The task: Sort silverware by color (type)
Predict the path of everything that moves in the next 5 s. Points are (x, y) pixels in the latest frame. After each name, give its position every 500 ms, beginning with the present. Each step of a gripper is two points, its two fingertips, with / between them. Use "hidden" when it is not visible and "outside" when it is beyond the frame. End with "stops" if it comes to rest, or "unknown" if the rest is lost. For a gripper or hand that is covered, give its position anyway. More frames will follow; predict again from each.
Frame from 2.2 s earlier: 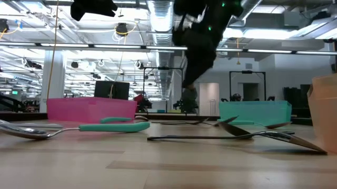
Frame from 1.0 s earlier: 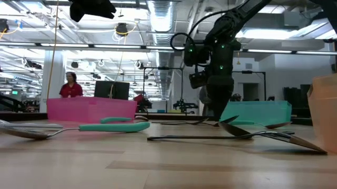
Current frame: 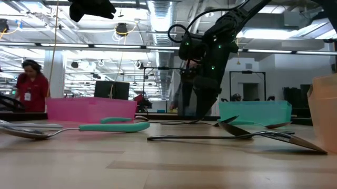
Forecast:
silver metal utensil: (200, 123) (201, 123) (201, 123) (201, 123) (202, 123) (203, 118) (194, 95) (197, 64) (225, 50) (276, 51) (319, 43)
robot's right gripper: (198, 119)/(200, 119) (200, 127)/(202, 126) (203, 114)/(203, 115) (205, 130)/(205, 129) (211, 130)/(211, 129) (209, 123)/(209, 122) (195, 97)/(195, 97) (189, 65)/(189, 65) (223, 51)/(223, 52) (274, 55)/(274, 55) (317, 45)/(317, 45)

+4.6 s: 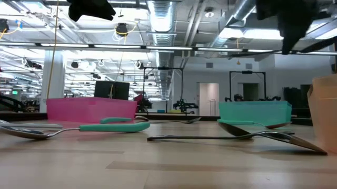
silver metal utensil: (286, 51) (328, 40) hidden hidden hidden hidden hidden hidden hidden hidden hidden
orange plastic bin: (325, 113) (325, 113) (325, 113) (325, 113) (325, 113) (325, 113) (325, 113) (325, 113) (325, 112) (320, 97) (319, 99)
robot's right gripper: (283, 54)/(283, 54) (328, 42)/(328, 43) outside outside outside outside outside outside outside outside outside

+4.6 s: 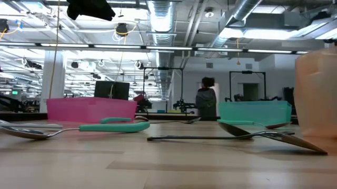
orange plastic bin: (319, 93) (319, 101) (320, 108) (320, 112) stops
robot's left gripper: (112, 20)/(114, 17) (112, 20)/(115, 17) (112, 20)/(114, 17) (112, 20)/(114, 17) (112, 20)/(114, 17) (112, 20)/(115, 17) (108, 25)/(110, 22) (75, 53)/(71, 49) outside outside outside
robot's right gripper: outside outside outside outside outside (324, 32)/(308, 45) (227, 45)/(226, 52) (221, 47)/(221, 54) stops

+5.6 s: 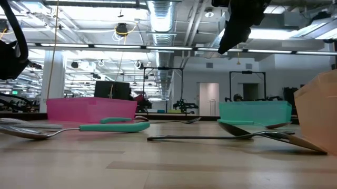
gray-handled spoon: (23, 124) (20, 115) (63, 64) (97, 22) hidden hidden hidden hidden (137, 3) (137, 2) (134, 5)
robot's left gripper: outside outside (59, 69)/(59, 68) outside outside outside outside outside outside (147, 4)/outside (125, 18)/(123, 2)
robot's right gripper: (221, 47)/(220, 54) (220, 47)/(219, 53) (195, 25)/(196, 35) outside/(173, 6) outside outside outside outside outside outside outside

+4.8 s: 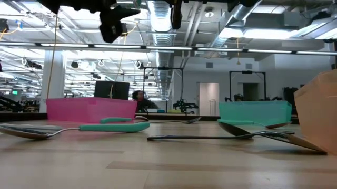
gray-handled spoon: (137, 1) (130, 10) (122, 20) (115, 36) (111, 62) (109, 70) (108, 78) (107, 87) (108, 94) hidden hidden
robot's left gripper: (140, 11)/outside (101, 21)/(101, 6) (87, 18)/(88, 6) (80, 26)/(82, 14) (77, 31)/(79, 20) (76, 33)/(78, 22) (76, 35)/(78, 25) (75, 37)/(78, 28) (73, 40)/(76, 31) stops
robot's right gripper: outside outside (127, 16)/(128, 18) (112, 33)/(113, 35) (107, 59)/(109, 61) (105, 72)/(107, 73) (106, 74)/(107, 75) (106, 91)/(107, 92) (107, 94)/(109, 95) (107, 94)/(110, 95) (109, 74)/(112, 75)

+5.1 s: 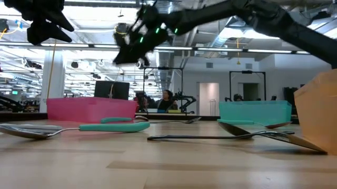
teal-handled spoon: (74, 129) (74, 129) (74, 129) (74, 129) (74, 129) (74, 129) (74, 129) (77, 128) (106, 89) (126, 42) (124, 10)
robot's left gripper: (72, 41)/(74, 33) (80, 48)/(79, 38) (100, 80)/(100, 75) (94, 108)/(94, 103) (105, 76)/(105, 71) (99, 112)/(98, 115) (94, 136)/(95, 139) (88, 144)/(88, 145) (118, 110)/(119, 110) (143, 34)/(143, 33) (127, 7)/(128, 5)
robot's right gripper: (113, 62)/(116, 63) outside/(154, 1) outside (196, 0)/(197, 3) (198, 6)/(199, 8) (197, 6)/(198, 8) (197, 5)/(198, 7) (196, 3)/(197, 6) (196, 3)/(197, 6) outside outside

